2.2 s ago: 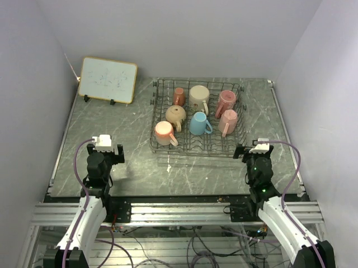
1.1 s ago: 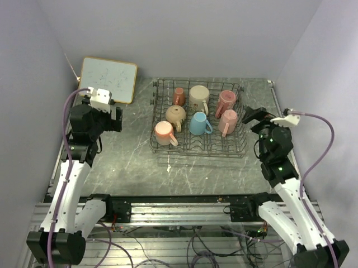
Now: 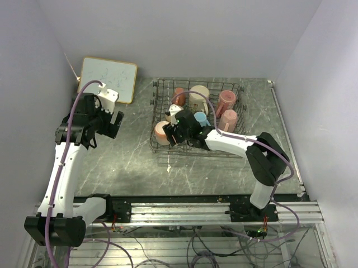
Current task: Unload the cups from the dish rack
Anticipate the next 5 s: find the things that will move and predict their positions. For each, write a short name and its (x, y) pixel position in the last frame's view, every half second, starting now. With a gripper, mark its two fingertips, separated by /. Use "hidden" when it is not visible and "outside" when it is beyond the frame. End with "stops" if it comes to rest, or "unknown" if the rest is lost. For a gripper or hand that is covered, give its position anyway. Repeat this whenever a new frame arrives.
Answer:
peach and orange mug: (165, 133) (163, 130) (159, 123) (149, 109) (143, 120) (138, 127) (134, 131) (129, 133) (126, 133) (113, 129) (107, 124)
robot's left gripper: (97, 119)/(117, 128) (97, 119)/(117, 128) (101, 118)/(120, 128) (110, 118)/(127, 132) (113, 115)/(128, 135) (115, 117)/(129, 136) (119, 122)/(131, 138) (119, 125)/(120, 126) (114, 126)/(116, 127) (106, 127)/(107, 127) (96, 123)/(97, 123)
robot's right gripper: (167, 139)/(177, 132) (168, 140)/(170, 139) (165, 130)/(167, 129) (153, 119)/(155, 118) (151, 131)/(151, 132) (149, 138)/(149, 139) (138, 141)/(137, 142) (138, 141)/(136, 143) (145, 134)/(149, 146) (170, 114)/(186, 120) (184, 119)/(203, 121)

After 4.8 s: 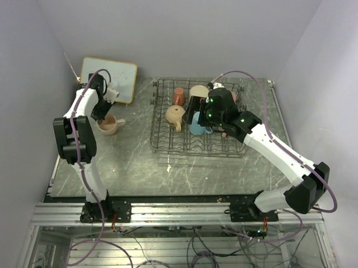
peach and orange mug: (109, 125) (103, 122) (100, 121) (100, 121) (100, 121) (100, 121) (100, 121) (100, 121) (100, 121) (100, 121) hidden
round tan mug: (176, 116) (176, 116) (176, 116) hidden (173, 114) (169, 108) (160, 115) (147, 124) (136, 131) (130, 134) (127, 135)
robot's left gripper: (100, 123)/(101, 123) (94, 121)/(95, 121) (85, 109)/(95, 112) (78, 93)/(98, 100) (93, 116)/(111, 123) (104, 116)/(120, 126) (118, 117)/(129, 137) (123, 120)/(131, 141) (122, 116)/(132, 134) (127, 118)/(129, 120) (119, 130)/(122, 132)
robot's right gripper: (183, 117)/(202, 119) (182, 125)/(201, 124) (176, 124)/(191, 121) (175, 128)/(187, 125) (176, 128)/(179, 127) (174, 122)/(177, 121) (162, 130)/(165, 131) (151, 137)/(151, 139) (141, 145)/(141, 146) (135, 147)/(134, 153) (172, 115)/(178, 125)

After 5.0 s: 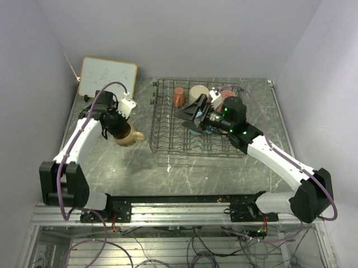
round tan mug: (126, 135) (132, 123) (132, 121) stops
light blue mug: (199, 123) (199, 123) (199, 123) (199, 123) (199, 123) (198, 123) (199, 124) (199, 125) (200, 122) (190, 104) (174, 115)
robot's left gripper: (119, 130)/(122, 132) (124, 121)/(126, 123) (124, 117)/(126, 119) (117, 96)/(132, 106) (113, 91)/(130, 103) (114, 94)/(131, 106) (114, 98)/(131, 109) (113, 97)/(131, 109) (115, 102)/(132, 114) (122, 107)/(137, 120) (132, 109)/(144, 125)
robot's right gripper: (175, 114)/(182, 123) (192, 119)/(205, 127) (201, 121)/(217, 125) (199, 126)/(216, 127) (195, 125)/(211, 123) (193, 127)/(206, 124) (196, 131)/(207, 129) (199, 134)/(204, 132) (202, 131)/(204, 130) (194, 113)/(196, 113) (176, 119)/(176, 120)

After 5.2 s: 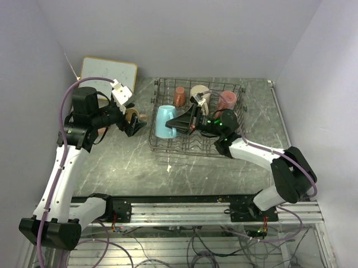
light blue mug: (166, 122) (161, 116) (143, 114) (131, 116) (128, 115) (123, 118) (95, 130) (84, 141) (85, 144) stops
robot's left gripper: (135, 106)/(147, 123) (132, 118)/(144, 138) (120, 108)/(137, 127) (116, 108)/(132, 123) (117, 108)/(119, 110) (120, 108)/(121, 110) (87, 131)/(89, 132) (74, 146)/(76, 147) (79, 149)/(81, 149) (64, 136)/(84, 138) (73, 130)/(92, 135)
robot's right gripper: (166, 123)/(166, 124) (158, 115)/(158, 116) (138, 108)/(138, 109) (126, 112)/(125, 112) (124, 112)/(124, 113) (146, 101)/(145, 114) (179, 109)/(186, 120) (184, 111)/(195, 121) (186, 110)/(198, 119) (183, 98)/(200, 104) (170, 101)/(186, 102)

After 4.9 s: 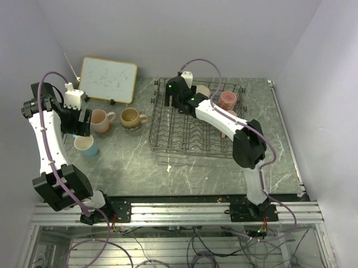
small terracotta mug: hidden hidden hidden hidden hidden (170, 94) (157, 118) (138, 128) (128, 134) (119, 140) (113, 143)
robot's left gripper: (71, 130)/(91, 134) (78, 132)/(96, 138) (79, 133)/(97, 139) (79, 133)/(97, 139) (83, 132)/(100, 137) (97, 127)/(112, 137) (111, 121)/(121, 141) (115, 118)/(125, 139) (120, 125)/(124, 133) (117, 132)/(118, 135) (108, 142)/(109, 144)
robot's right gripper: (170, 101)/(186, 102) (172, 103)/(183, 103) (176, 102)/(182, 101) (179, 102)/(181, 102) (179, 100)/(180, 99) (173, 95)/(175, 95) (162, 125)/(163, 126) (143, 135)/(144, 136) (134, 141)/(135, 142) (141, 134)/(144, 141) (177, 120)/(185, 126)

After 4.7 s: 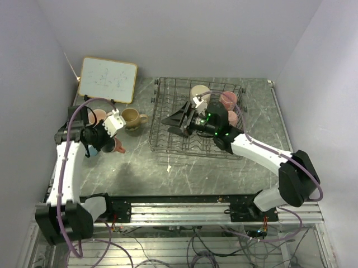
large cream patterned mug: (200, 99) (200, 99) (200, 99) (200, 99) (200, 99) (200, 99) (200, 99) (200, 97) (200, 89) (180, 118) (158, 128)
robot's left gripper: (109, 139)/(111, 141) (109, 140)/(110, 142) (105, 136)/(112, 143) (98, 117)/(111, 130) (101, 112)/(114, 125) (107, 116)/(120, 129) (108, 117)/(121, 130) (110, 117)/(124, 131) (116, 119)/(128, 133) (122, 126)/(132, 143) (126, 121)/(135, 142)
robot's right gripper: (162, 122)/(167, 129) (189, 118)/(198, 124) (203, 110)/(215, 117) (203, 98)/(216, 102) (195, 106)/(208, 107) (199, 107)/(211, 106) (201, 112)/(205, 111) (202, 109)/(204, 109) (202, 99)/(205, 99) (183, 128)/(185, 129) (161, 137)/(162, 138)

